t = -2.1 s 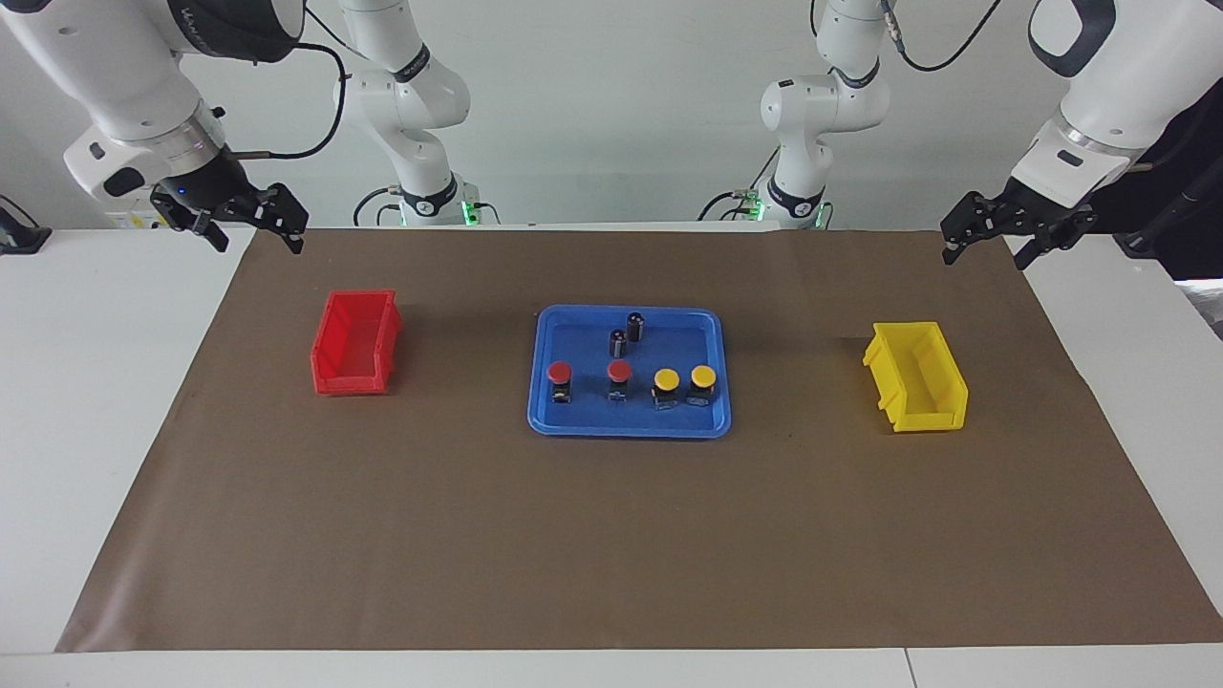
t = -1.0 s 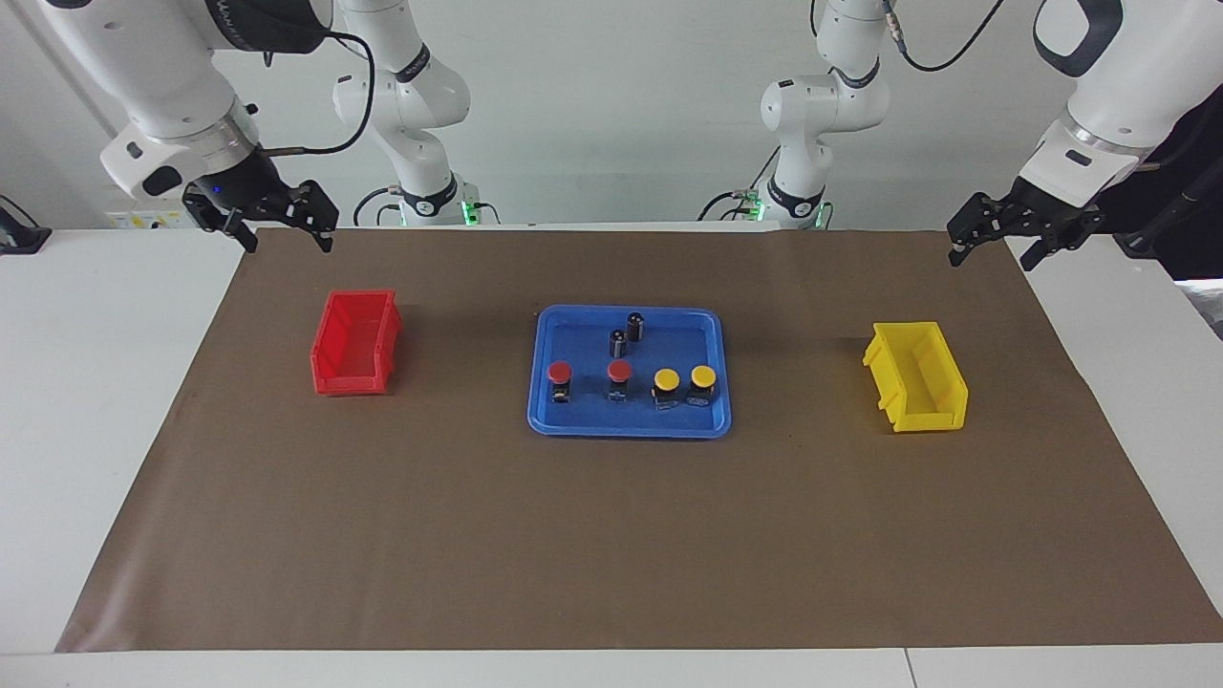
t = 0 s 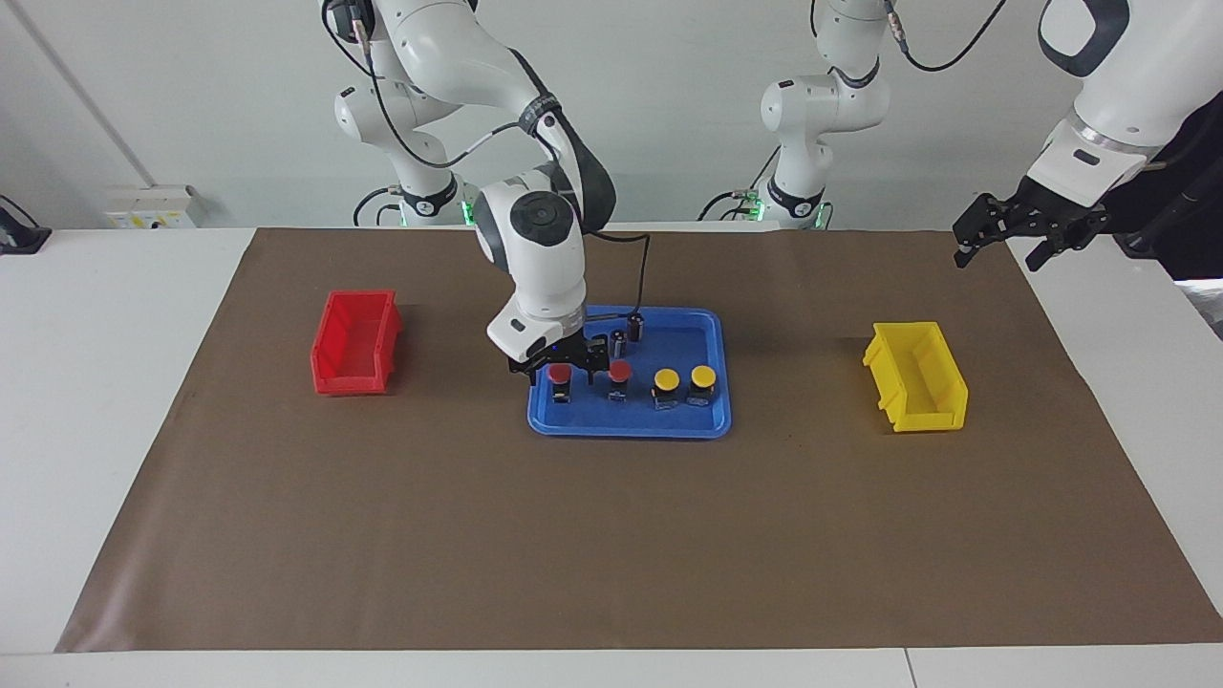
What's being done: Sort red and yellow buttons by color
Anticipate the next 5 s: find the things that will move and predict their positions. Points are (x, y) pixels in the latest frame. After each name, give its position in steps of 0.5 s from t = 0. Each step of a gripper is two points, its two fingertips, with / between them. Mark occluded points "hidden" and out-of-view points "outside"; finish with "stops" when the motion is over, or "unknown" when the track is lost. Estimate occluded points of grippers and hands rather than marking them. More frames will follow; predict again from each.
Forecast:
red button: (560, 382) (560, 382) (560, 382) (560, 382) (472, 361) (366, 316) (358, 315) (351, 318) (359, 321) stops
yellow button: (701, 384) (701, 384) (701, 384) (701, 384) (701, 384) (701, 384) (701, 384) (701, 384) (702, 384) (710, 377) (820, 349)
robot's left gripper: (965, 262)/(1032, 265) (953, 262)/(1019, 265) (842, 310)/(904, 311) (738, 354)/(792, 350) (692, 374)/(740, 369) (687, 376)/(729, 372) (680, 384)/(717, 381) (683, 385)/(715, 382) (687, 386)/(713, 383) (694, 381)/(717, 378) (790, 332)/(816, 330)
robot's right gripper: (535, 382)/(587, 382) (536, 377)/(581, 377) (541, 380)/(580, 379) (548, 382)/(571, 382) (474, 365)/(500, 363) (343, 310)/(369, 307) (337, 310)/(361, 307) (333, 315)/(357, 313) (344, 320)/(367, 318) (344, 320)/(372, 318) (333, 315)/(366, 313)

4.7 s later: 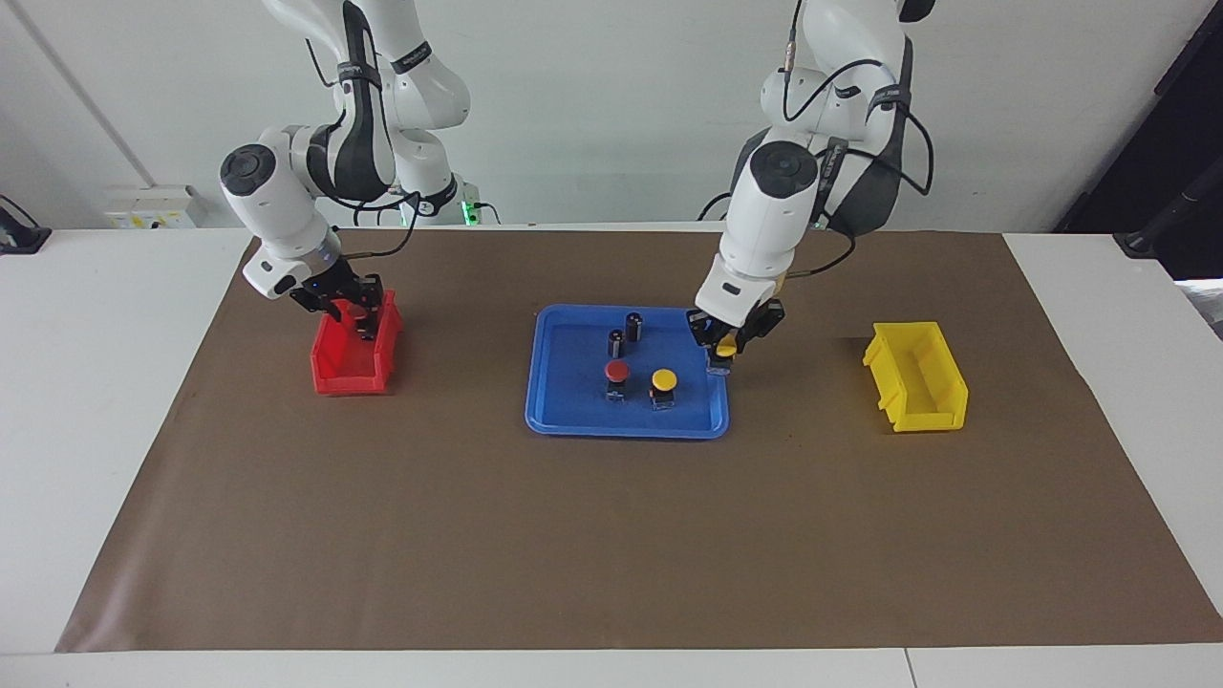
red button: (617, 380) (617, 380) (617, 380) (617, 380) (617, 380) (617, 380) (617, 380) (605, 375) (459, 349) (349, 333) (339, 340)
yellow button: (722, 355) (887, 345) (922, 345) (922, 350) (911, 354) stops
robot's left gripper: (706, 360)/(730, 356) (884, 335)/(910, 333) (949, 342)/(971, 338) (923, 348)/(944, 344) (909, 354)/(929, 350) (904, 357)/(925, 353) (903, 359)/(934, 353) (921, 345)/(971, 338) (962, 285)/(1022, 281) (926, 261)/(993, 264) (923, 249)/(991, 253)
robot's right gripper: (341, 319)/(374, 317) (325, 312)/(361, 308) (455, 321)/(500, 319) (601, 369)/(643, 369) (601, 379)/(640, 379) (597, 375)/(635, 375) (600, 377)/(632, 377) (600, 376)/(623, 376) (417, 330)/(444, 328) (327, 331)/(351, 326) (320, 339)/(343, 334)

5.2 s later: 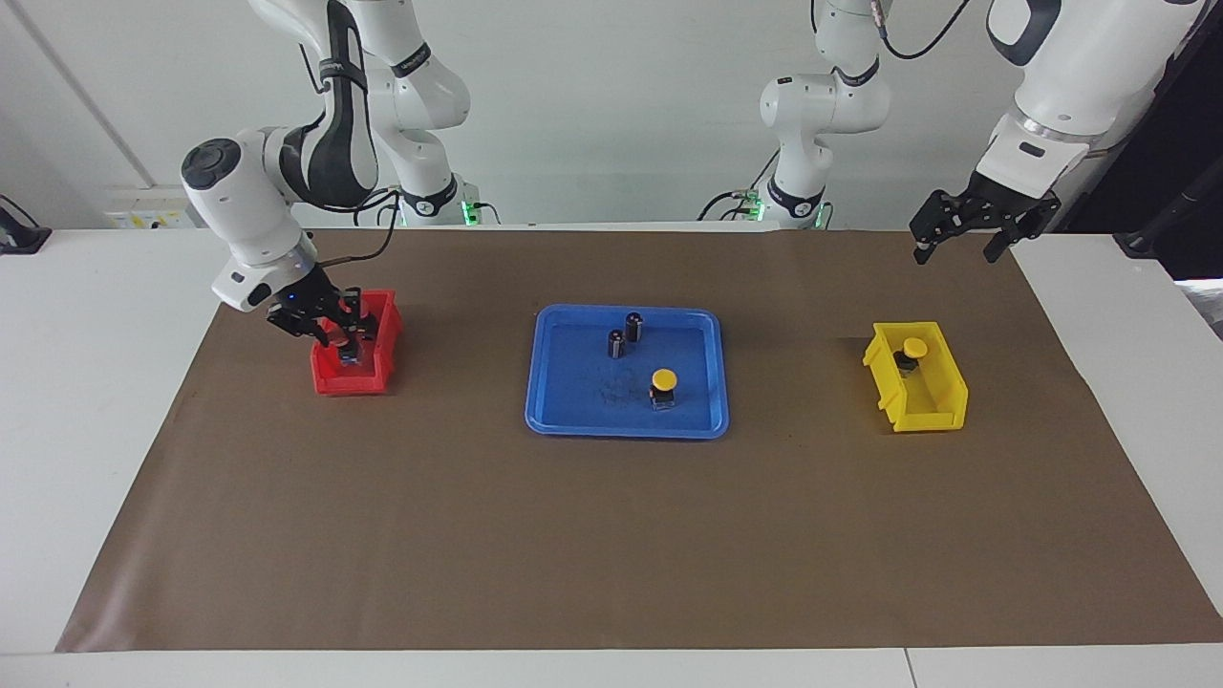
yellow button: (663, 388) (663, 388) (663, 388) (663, 388) (663, 388) (688, 383) (799, 367) (939, 391) (951, 397) (940, 391) (930, 395)
robot's left gripper: (923, 259)/(988, 257) (738, 319)/(796, 317) (629, 356)/(681, 353) (636, 381)/(685, 376) (648, 385)/(681, 381) (659, 380)/(682, 377) (794, 360)/(819, 355) (946, 386)/(971, 382) (949, 388)/(976, 390) (937, 384)/(962, 384) (927, 388)/(951, 389)
robot's right gripper: (329, 344)/(352, 340) (338, 347)/(360, 342) (345, 349)/(369, 344) (333, 344)/(362, 338) (300, 312)/(350, 303) (224, 243)/(298, 238) (205, 254)/(277, 253) (207, 251)/(279, 250) (209, 252)/(281, 251) (233, 256)/(306, 252) (238, 256)/(310, 252)

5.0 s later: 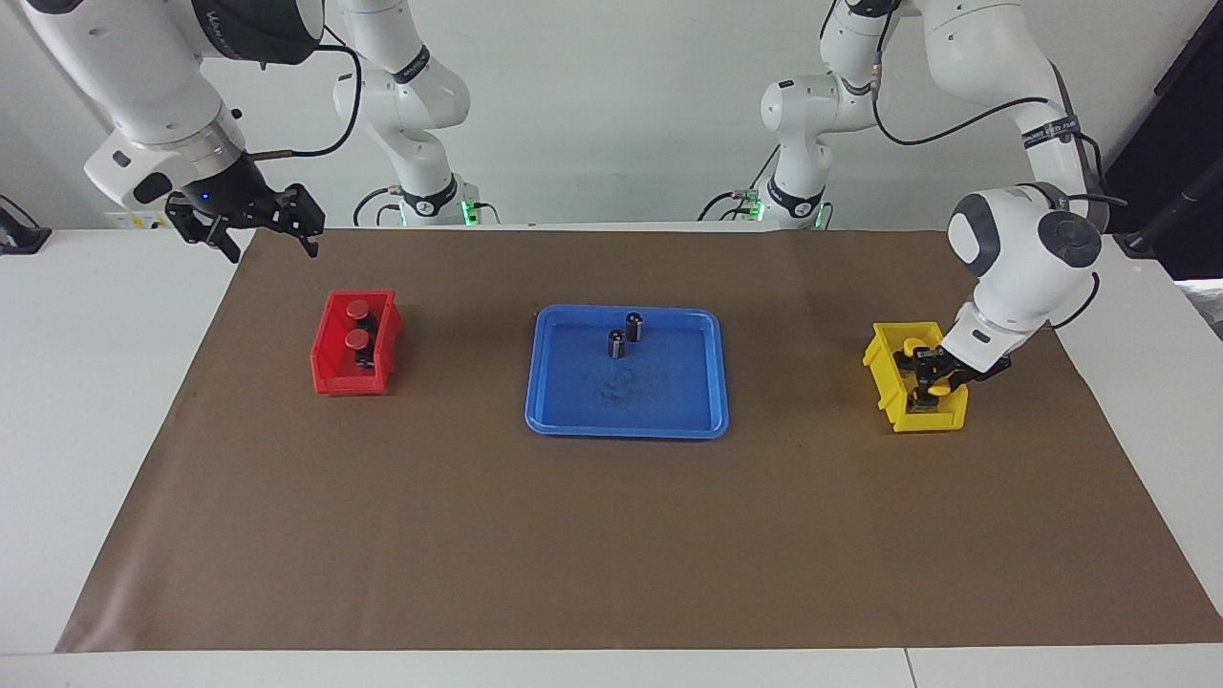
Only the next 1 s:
robot's left gripper: (925, 389)/(949, 389) (917, 392)/(954, 393) (924, 376)/(981, 379)

